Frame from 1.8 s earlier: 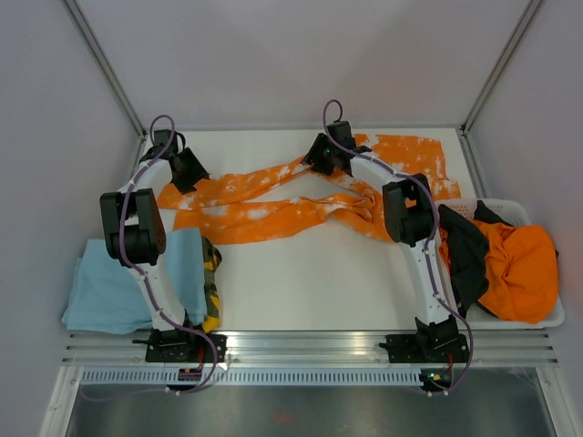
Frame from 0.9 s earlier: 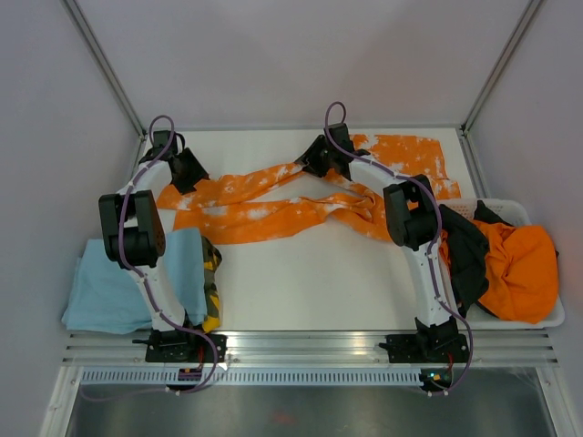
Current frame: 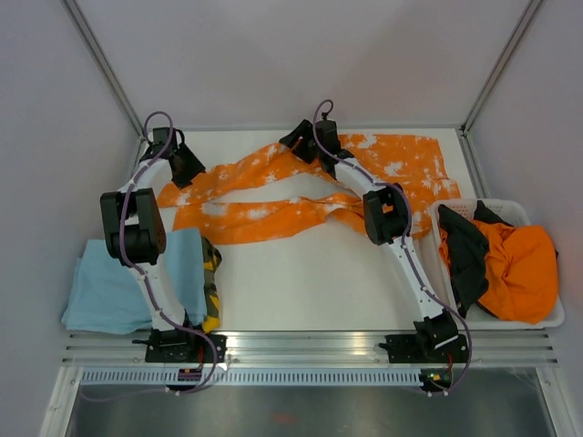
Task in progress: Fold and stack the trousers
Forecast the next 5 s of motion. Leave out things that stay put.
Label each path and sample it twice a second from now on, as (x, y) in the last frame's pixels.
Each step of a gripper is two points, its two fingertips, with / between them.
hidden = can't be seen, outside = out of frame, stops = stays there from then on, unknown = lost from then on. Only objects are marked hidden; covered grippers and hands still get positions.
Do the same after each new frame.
robot's left gripper: (193, 182)/(204, 171) (192, 186)/(201, 176) (194, 177)/(199, 165) (194, 170)/(197, 158) (194, 168)/(197, 156) (194, 168)/(196, 156) (193, 167)/(196, 156) (182, 171)/(186, 160) (172, 170)/(178, 157) (188, 184)/(195, 172) (189, 184)/(194, 172)
robot's right gripper: (280, 142)/(292, 151) (288, 129)/(308, 134) (328, 173)/(344, 173) (326, 176)/(343, 171) (314, 176)/(332, 168) (317, 168)/(324, 165) (319, 193)/(319, 193) (311, 197)/(326, 192) (311, 151)/(327, 151) (326, 162)/(341, 164) (349, 147)/(363, 151)

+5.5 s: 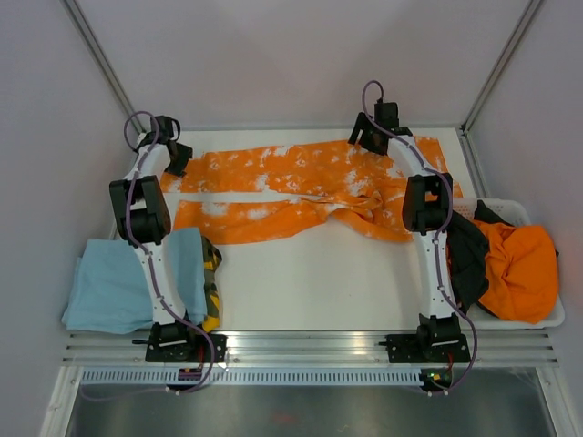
orange and white tie-dye trousers: (318, 185) (318, 185) (318, 185) (318, 185) (318, 185) (317, 184) (323, 175) (327, 170) stops
robot's left gripper: (187, 172)/(192, 159) (188, 127)/(202, 111) (186, 200)/(205, 185) (176, 178)/(196, 160) (171, 190)/(189, 175) (184, 192)/(200, 177) (196, 175)/(207, 158) (203, 163)/(212, 146) (168, 159)/(186, 142) (172, 222)/(188, 208) (184, 209)/(184, 209)
robot's right gripper: (350, 142)/(369, 148) (383, 116)/(411, 125) (390, 181)/(419, 191) (393, 156)/(418, 167) (389, 169)/(413, 180) (389, 165)/(412, 177) (402, 152)/(420, 168) (409, 134)/(424, 153) (393, 121)/(412, 136) (384, 131)/(405, 144) (387, 137)/(408, 150)

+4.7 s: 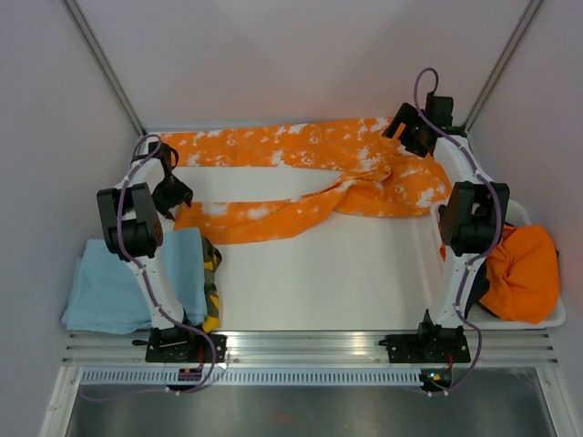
orange and white tie-dye trousers: (328, 169) (326, 169) (321, 170) (317, 170) (317, 170) (316, 176) stops
robot's left gripper: (175, 220)/(189, 207) (178, 203)/(178, 203) (147, 177)/(147, 177) (147, 191)/(147, 191) (147, 193)/(147, 193) (145, 199)/(145, 199) (144, 199)/(144, 199) (141, 188)/(151, 181) (133, 192)/(153, 174) (177, 143)/(185, 128) (219, 138)/(220, 131)
robot's right gripper: (384, 135)/(405, 147) (387, 135)/(409, 149) (384, 140)/(406, 153) (391, 165)/(414, 179) (405, 191)/(413, 197) (418, 207)/(419, 209) (409, 198)/(420, 206) (385, 149)/(403, 161) (383, 150)/(403, 165) (412, 142)/(427, 158) (409, 145)/(417, 154)

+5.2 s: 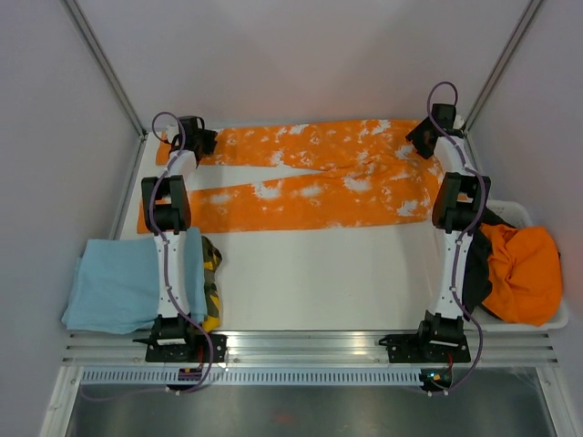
robot's left gripper: (215, 142)/(216, 134) (196, 141)/(196, 134) (166, 140)/(176, 118) (150, 242)/(156, 219) (152, 249)/(155, 228) (153, 241)/(157, 225) (155, 224)/(155, 224) (148, 199)/(148, 199) (146, 188)/(146, 188) (146, 183)/(146, 183) (146, 188)/(146, 188)
robot's right gripper: (407, 141)/(417, 152) (402, 131)/(416, 147) (418, 107)/(438, 124) (415, 130)/(434, 148) (420, 145)/(439, 164) (430, 145)/(449, 165) (437, 149)/(455, 171) (407, 149)/(426, 171) (372, 171)/(389, 194) (393, 221)/(403, 241) (401, 213)/(407, 227)

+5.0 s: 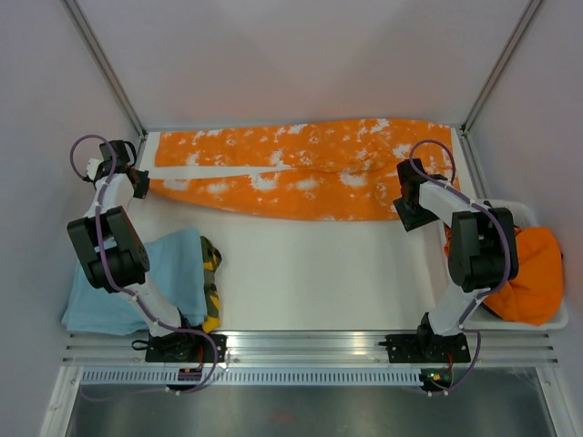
orange and white tie-dye trousers: (323, 168) (323, 168) (322, 166) (318, 158) (309, 166) (301, 175) (314, 170) (316, 165) (316, 164) (313, 164) (309, 164)
robot's left gripper: (146, 188)/(146, 188) (144, 187)/(144, 187) (144, 189)/(144, 189) (140, 181)/(140, 181) (125, 173)/(125, 173) (118, 179)/(118, 179) (130, 159)/(130, 159) (148, 119)/(148, 119) (150, 122)/(150, 122) (155, 134)/(155, 134) (152, 136)/(152, 136)
robot's right gripper: (401, 215)/(407, 229) (400, 209)/(406, 220) (403, 214)/(403, 214) (415, 185)/(415, 185) (424, 181)/(424, 181) (439, 189)/(439, 189) (413, 167)/(413, 167) (411, 153)/(411, 153) (405, 161)/(405, 161) (403, 162)/(403, 162) (406, 149)/(426, 154)

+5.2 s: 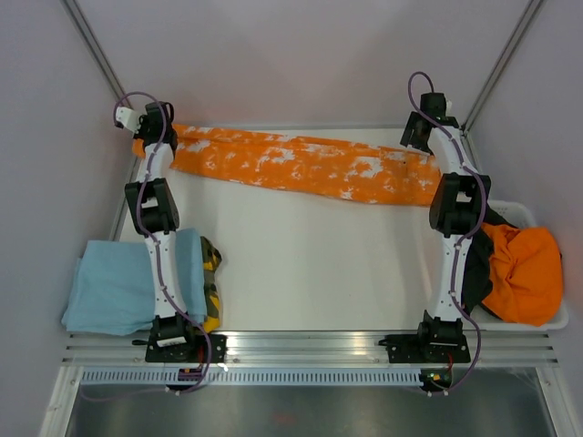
robot's left gripper: (149, 129)/(149, 129) (152, 113)/(152, 113) (154, 121)/(154, 121) (150, 114)/(151, 111) (142, 128)/(150, 105) (140, 114)/(153, 92) (153, 140)/(169, 121) (160, 173)/(170, 153) (162, 162)/(166, 145) (165, 154)/(165, 154) (161, 175)/(161, 175)
robot's right gripper: (407, 146)/(429, 152) (401, 157)/(423, 166) (404, 157)/(425, 168) (405, 158)/(426, 169) (413, 164)/(436, 176) (419, 174)/(430, 177) (425, 164)/(432, 165) (424, 158)/(434, 160) stops

